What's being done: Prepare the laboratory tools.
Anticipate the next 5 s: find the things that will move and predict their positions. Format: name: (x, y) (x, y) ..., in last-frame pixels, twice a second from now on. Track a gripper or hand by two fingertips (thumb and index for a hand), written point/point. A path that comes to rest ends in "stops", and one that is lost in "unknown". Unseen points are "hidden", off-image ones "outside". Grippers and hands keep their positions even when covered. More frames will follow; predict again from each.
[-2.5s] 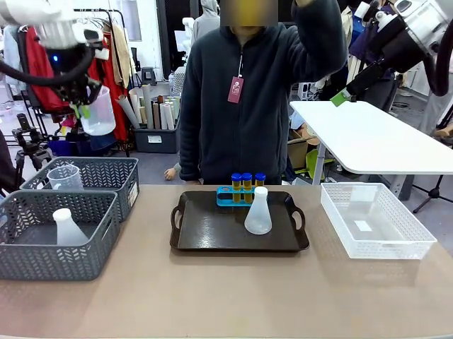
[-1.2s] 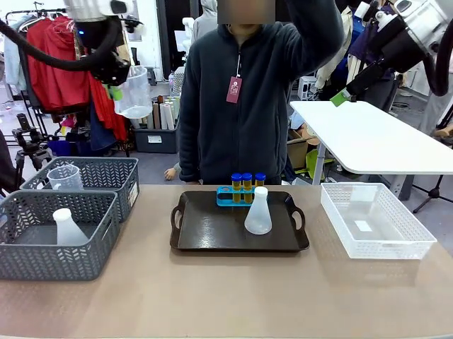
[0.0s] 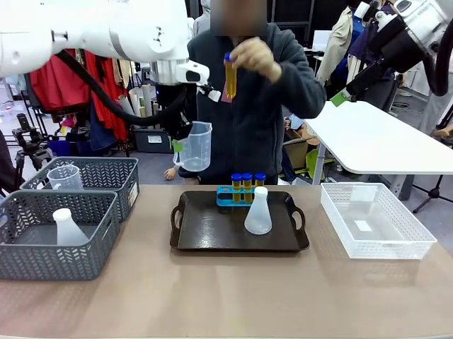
clear plastic measuring cup with handle: (194, 146) (195, 160) (184, 150) (173, 142) (174, 141) (177, 143) (188, 151) (204, 168) (213, 184) (218, 195) (219, 202)
blue-capped test tube of yellow liquid: (231, 76) (225, 143) (224, 181) (225, 188) stops
hand on the right: (234, 63)/(229, 57) (228, 132)/(225, 132) (222, 164)/(224, 171) (234, 171)/(243, 176) (291, 185)/(296, 191) (293, 186)/(297, 193) (290, 183)/(293, 189) (287, 179)/(289, 182) outside outside outside
hand on the left: (197, 186)/(193, 194) (198, 185)/(194, 193) (198, 185)/(194, 193) (203, 185)/(199, 192) (211, 186)/(207, 194) (214, 186)/(209, 194) (213, 186)/(209, 194) outside outside outside outside
robot's left gripper: (179, 153)/(177, 151) (184, 167)/(182, 165) (168, 154)/(165, 152) (158, 147)/(155, 145) (158, 146)/(155, 145) (160, 148)/(157, 146) (172, 154)/(170, 152) (189, 172)/(187, 170) (196, 186)/(194, 184) (201, 198)/(200, 196) (204, 206)/(202, 204)

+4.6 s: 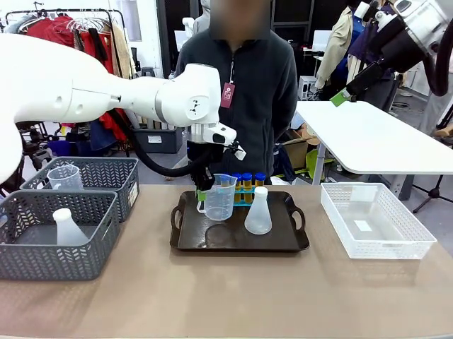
clear plastic measuring cup with handle: (219, 197) (218, 203) (215, 207) stops
robot's left gripper: (203, 200)/(201, 198) (203, 207)/(202, 205) (198, 211)/(196, 208) (199, 214)/(193, 205) (199, 209)/(189, 195) (199, 208)/(188, 194) (200, 209)/(189, 195) (195, 183)/(186, 170) (182, 142)/(174, 130) (181, 110)/(177, 98) (175, 91)/(171, 81)

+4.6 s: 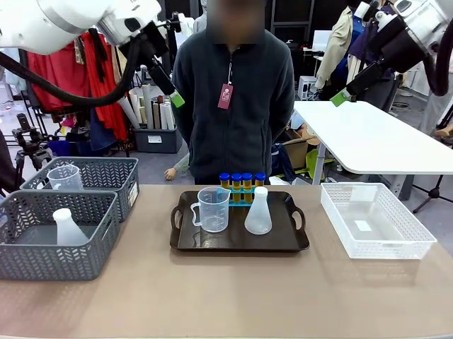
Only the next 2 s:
robot's left gripper: (181, 106)/(176, 94) (173, 89)/(170, 80) stops

